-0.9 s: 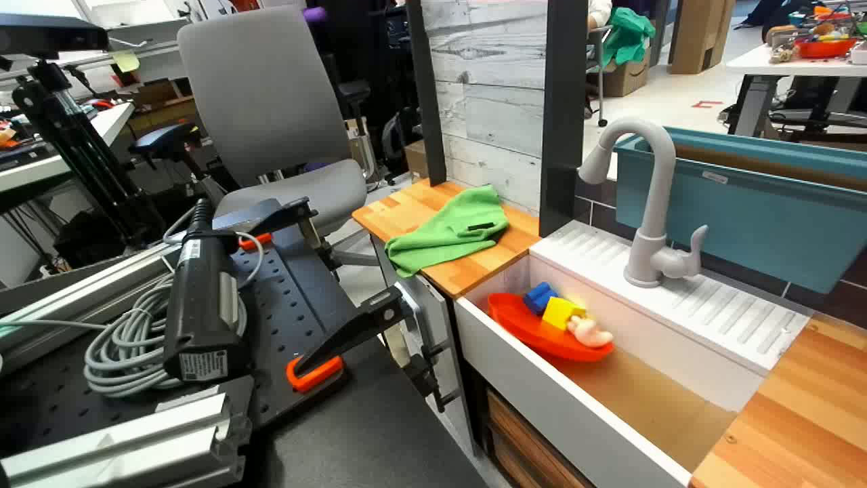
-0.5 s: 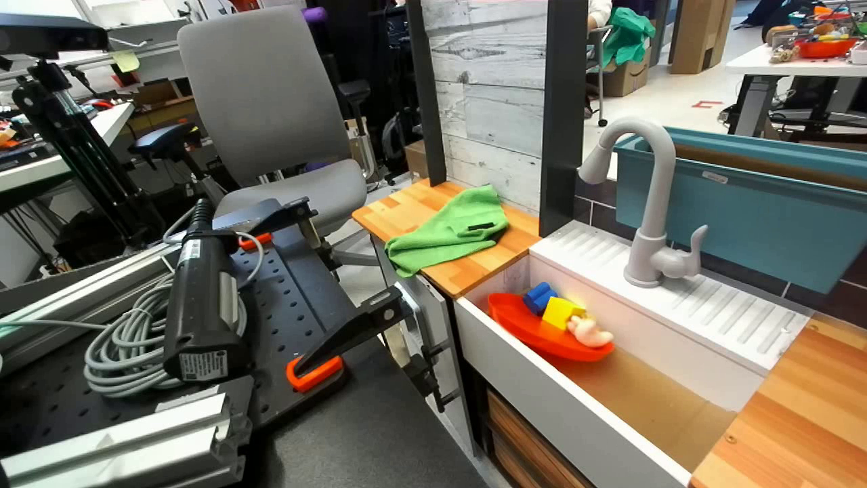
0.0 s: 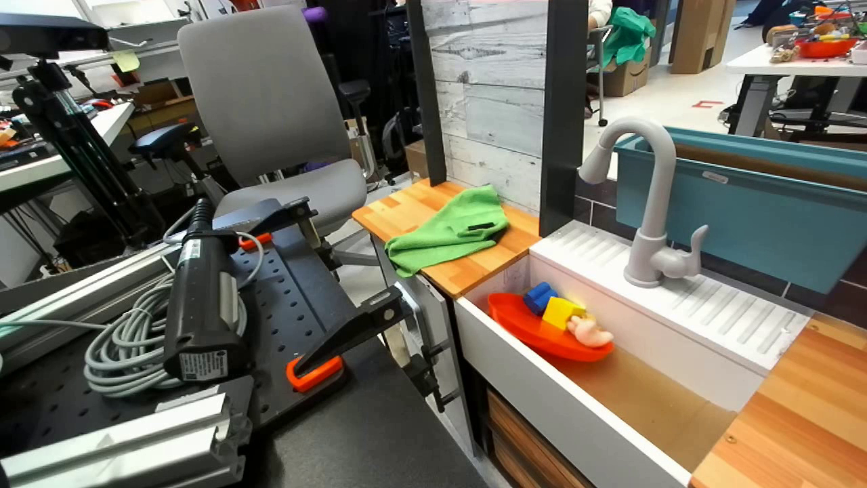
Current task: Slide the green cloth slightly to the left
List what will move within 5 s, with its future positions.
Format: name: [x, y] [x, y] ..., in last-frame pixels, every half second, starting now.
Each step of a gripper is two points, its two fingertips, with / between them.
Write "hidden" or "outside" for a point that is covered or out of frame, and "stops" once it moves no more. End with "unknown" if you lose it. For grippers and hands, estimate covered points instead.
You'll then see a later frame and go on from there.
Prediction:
gripper: outside [422, 44]/[399, 31] [466, 145]/[445, 125] [474, 199]/[455, 176] [478, 204]/[462, 178] [466, 223]/[452, 197] [456, 221]/[442, 199] [467, 216]/[452, 195] [476, 230]/[460, 209] [476, 244]/[461, 223] [469, 242]/[452, 224]

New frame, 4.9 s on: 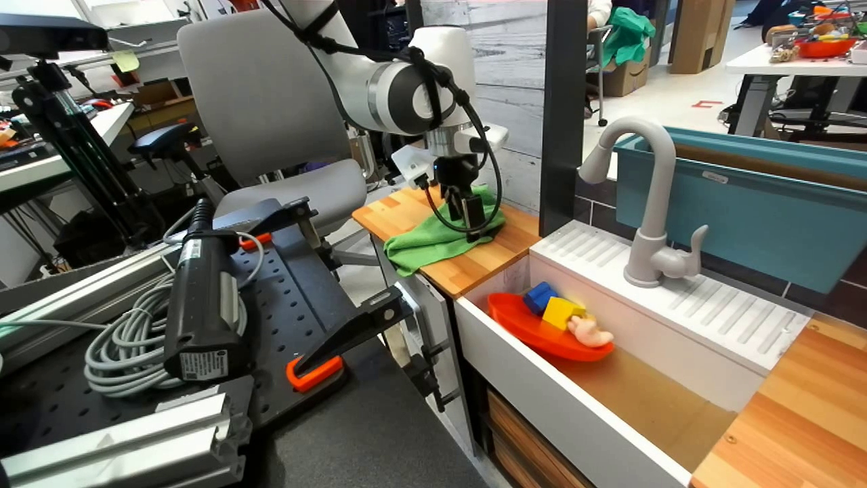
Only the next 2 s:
green cloth: [444, 230] [429, 227] [420, 225] [413, 223] [406, 221]
gripper: [473, 243]/[457, 223] [455, 244]/[437, 228] [439, 237]/[420, 224] [427, 232]/[407, 221] [425, 230]/[405, 219]

